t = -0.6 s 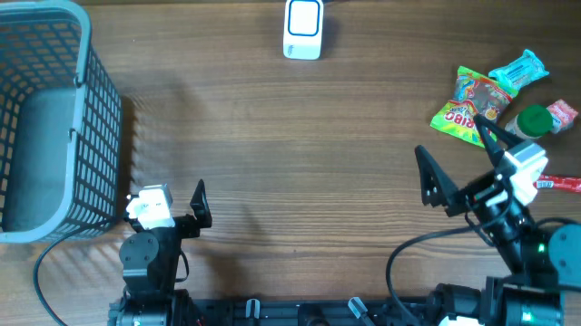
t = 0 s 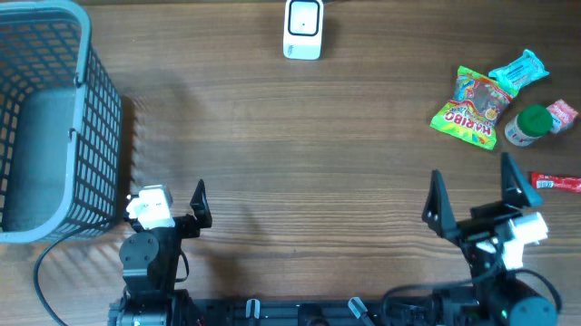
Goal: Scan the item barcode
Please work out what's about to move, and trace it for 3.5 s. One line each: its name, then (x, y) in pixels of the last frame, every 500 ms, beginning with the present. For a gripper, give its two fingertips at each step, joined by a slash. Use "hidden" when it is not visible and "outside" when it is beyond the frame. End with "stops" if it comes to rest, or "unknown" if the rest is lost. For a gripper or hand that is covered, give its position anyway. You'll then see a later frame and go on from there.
robot's left gripper: (154, 187)/(200, 183) (154, 187)/(200, 183) (154, 187)/(200, 183) (154, 187)/(200, 183) (148, 186)/(194, 179) (153, 174)/(200, 172) stops
robot's right gripper: (437, 169)/(502, 152) (421, 164)/(468, 162) stops

